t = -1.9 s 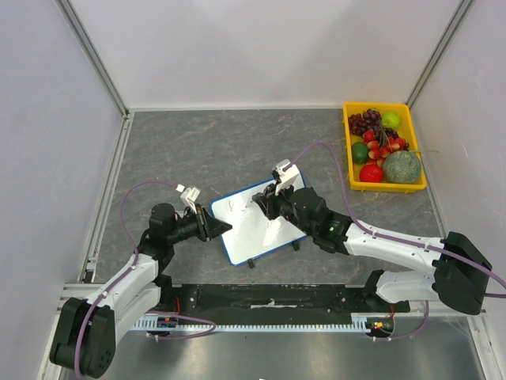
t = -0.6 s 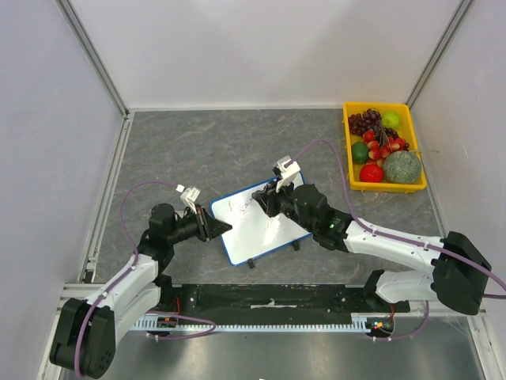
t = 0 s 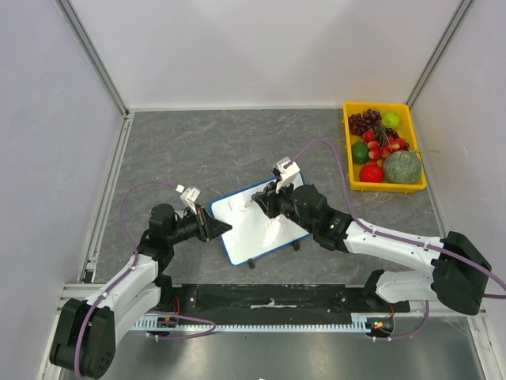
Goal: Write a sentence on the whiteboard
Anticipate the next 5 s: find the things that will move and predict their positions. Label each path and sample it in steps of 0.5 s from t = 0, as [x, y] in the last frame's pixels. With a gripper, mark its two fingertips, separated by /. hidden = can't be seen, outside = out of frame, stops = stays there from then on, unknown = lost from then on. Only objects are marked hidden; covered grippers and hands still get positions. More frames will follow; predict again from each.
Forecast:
white marker with magenta cap: [259, 196] [261, 197] [263, 197] [266, 195] [265, 193] [264, 193] [265, 201] [266, 200] [268, 188] stops
robot's right gripper: [255, 194]/[257, 193] [256, 195]/[258, 194] [258, 196]/[260, 195] [263, 192]/[265, 191] [261, 188]/[262, 187] [260, 191]/[262, 190] [261, 201]/[263, 200] [262, 199]/[264, 198] [263, 187]/[264, 186] stops

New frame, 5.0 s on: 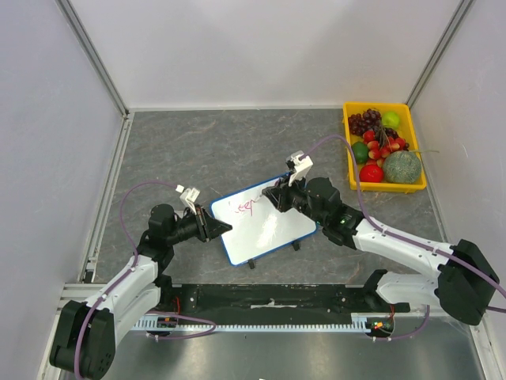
white marker with magenta cap: [270, 190] [271, 193] [276, 192] [284, 189] [286, 188] [283, 188] [280, 185] [279, 189] [280, 191] [281, 187] [281, 185]
robot's right gripper: [265, 189]/[267, 188] [265, 193]/[267, 192] [272, 189]/[273, 188] [280, 187]/[282, 187] [283, 186]/[285, 186] [278, 187]/[280, 186] [275, 184]/[277, 183] [275, 186]/[277, 185] [276, 191]/[278, 190] [276, 185]/[277, 184] [277, 184]/[278, 183]

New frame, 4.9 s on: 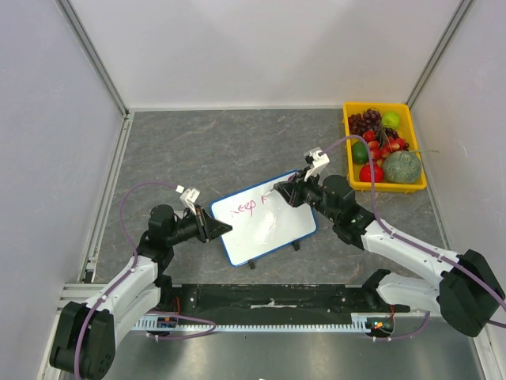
robot's right gripper: [277, 184]/[278, 183] [278, 187]/[280, 186] [278, 187]/[280, 187] [279, 183]/[280, 182] [280, 182]/[282, 181] [283, 190]/[285, 189] [286, 179]/[287, 178] [285, 180]/[287, 180] [283, 186]/[285, 186] [286, 186]/[287, 185] [285, 180]/[287, 180]

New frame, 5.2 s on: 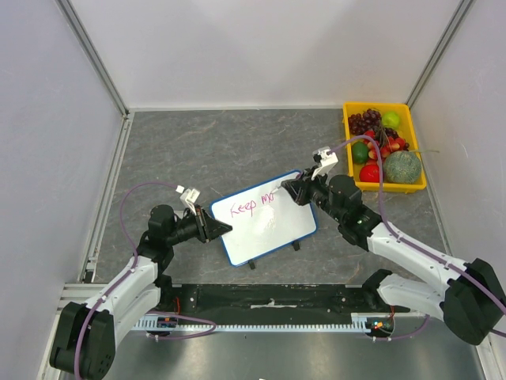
white marker with magenta cap: [288, 183] [290, 181] [291, 185] [293, 187] [294, 181] [295, 178] [295, 179] [295, 182] [296, 184] [294, 178] [296, 176]
robot's right gripper: [284, 181]/[286, 181] [287, 180]/[289, 179] [289, 184]/[290, 184] [290, 186]/[291, 185] [291, 179]/[292, 179] [292, 176]/[294, 176] [292, 177]/[294, 177] [292, 183]/[294, 182] [293, 182]/[295, 182] [291, 177]/[293, 176] [294, 174]/[296, 174]

